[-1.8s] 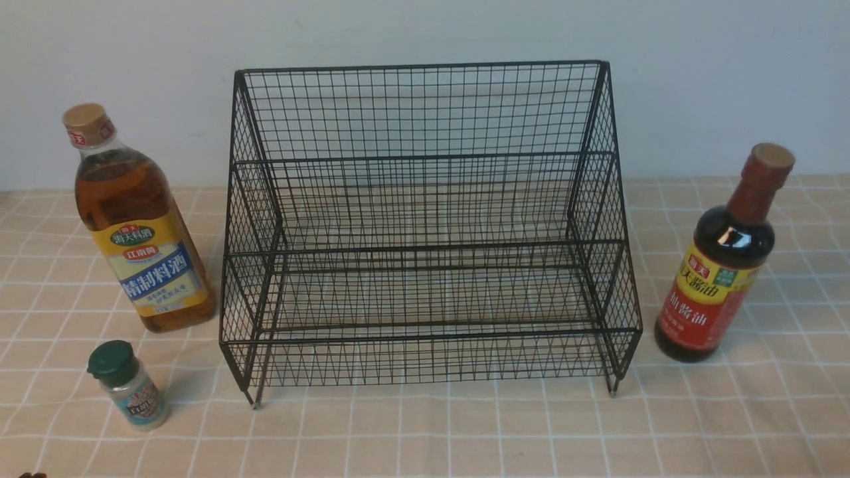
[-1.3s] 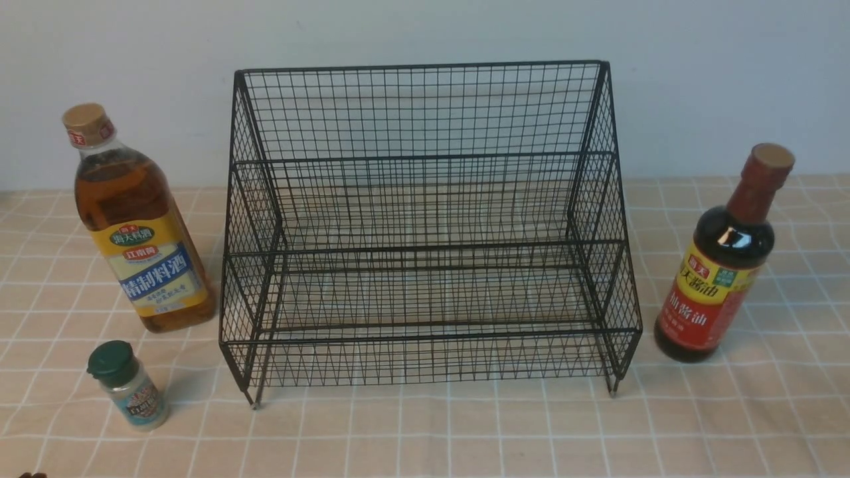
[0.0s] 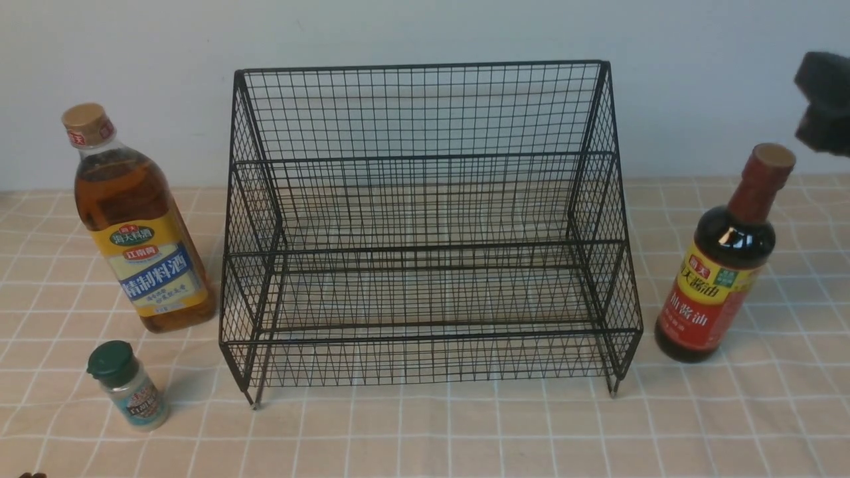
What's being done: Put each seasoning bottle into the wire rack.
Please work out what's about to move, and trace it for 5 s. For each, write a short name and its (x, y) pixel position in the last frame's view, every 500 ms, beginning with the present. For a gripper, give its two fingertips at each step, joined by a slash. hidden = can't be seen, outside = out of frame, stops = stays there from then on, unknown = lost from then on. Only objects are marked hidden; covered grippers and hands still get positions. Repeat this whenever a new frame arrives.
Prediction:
dark soy sauce bottle: (722, 258) (722, 258) (750, 259) (757, 56) (644, 117) (567, 99) (548, 129) (552, 169) (556, 197) stops
robot's right gripper: (811, 72)/outside (717, 171)/(787, 169) (740, 190)/(775, 183) outside outside outside (505, 18)/(536, 7) (524, 122)/(552, 112) (530, 102)/(584, 88) (730, 3)/outside outside

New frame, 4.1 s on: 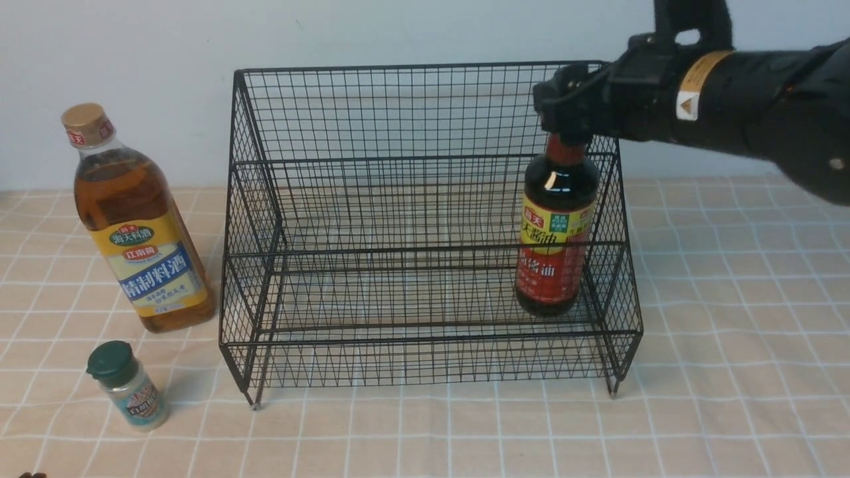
robot's left gripper: outside outside outside outside outside outside outside outside outside (57, 316)/(57, 316) (96, 348)/(96, 348)
robot's right gripper: (549, 93)/(607, 82) (819, 11)/(841, 9) outside outside outside outside outside stops

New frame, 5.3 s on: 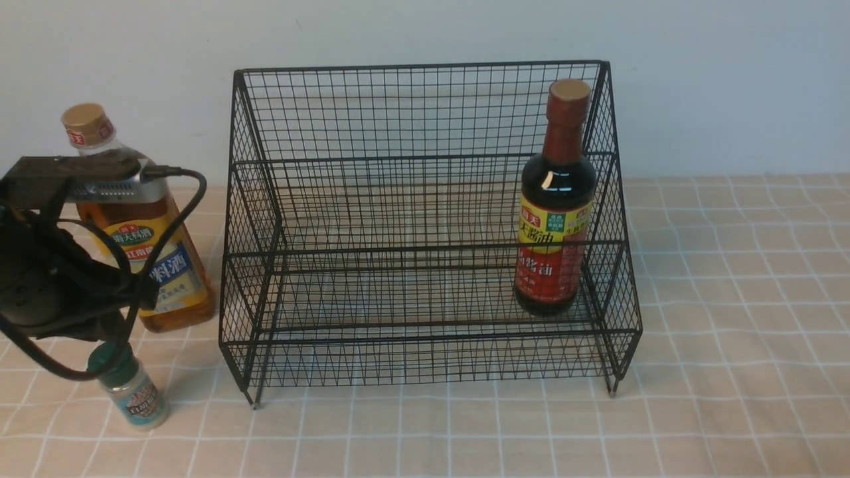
small green-capped spice jar: (127, 385) (127, 385) (127, 385) (94, 325) (173, 306) (280, 297) (284, 308) (287, 315) stops
robot's left gripper: (104, 328)/(116, 328) (86, 341)/(160, 345) (114, 368)/(151, 370) (58, 325)/(103, 327) (196, 245)/(238, 254) (276, 281)/(312, 294) (284, 306)/(318, 320) (278, 297)/(319, 316) (215, 158)/(236, 165) outside (84, 62)/(84, 62)

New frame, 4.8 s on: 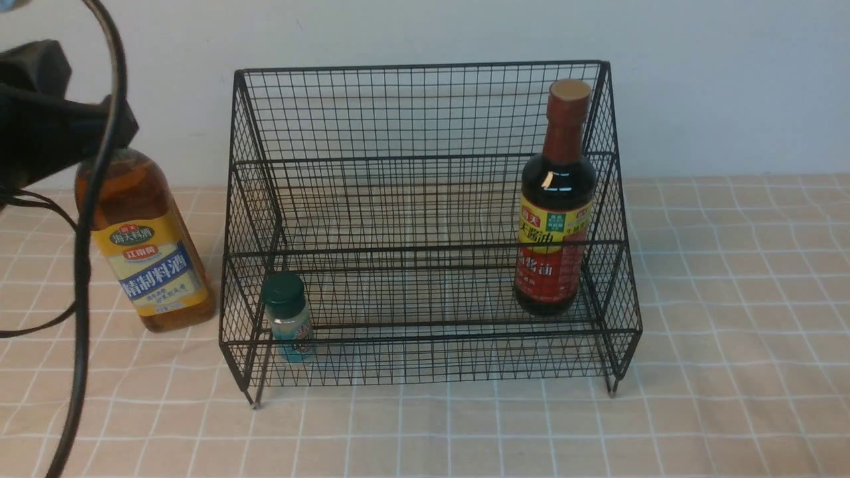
amber cooking wine bottle: (138, 226) (138, 226) (138, 226) (138, 226) (138, 226) (138, 226) (132, 228) (109, 203) (70, 92) (155, 88) (239, 83)
robot's left gripper: (61, 59)/(61, 59) (91, 62)/(91, 62) (89, 92)/(89, 92) outside outside/(10, 62) (24, 67)/(110, 66) (87, 110)/(134, 110) (55, 77)/(96, 78) outside outside outside

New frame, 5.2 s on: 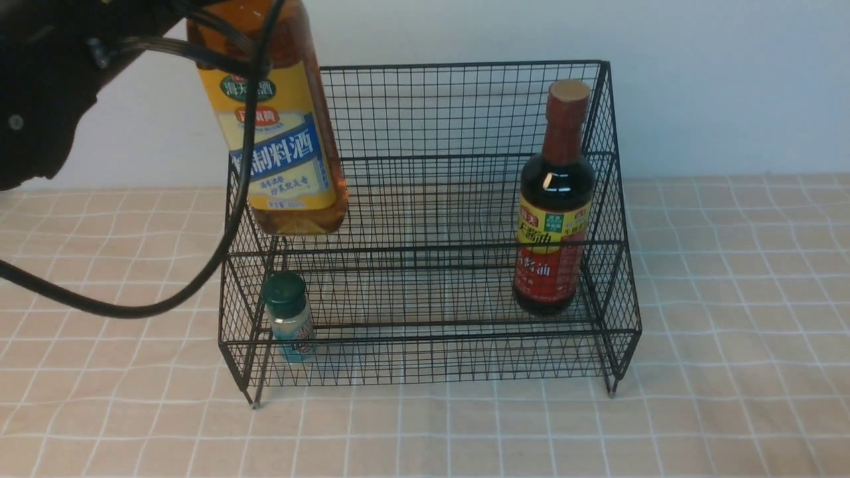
amber cooking wine bottle: (267, 90) (280, 124) (289, 174) (295, 194) (299, 206) stops
robot's left gripper: outside outside (289, 43)/(325, 51) (289, 86)/(323, 95) (231, 42)/(298, 60) outside outside outside outside stops

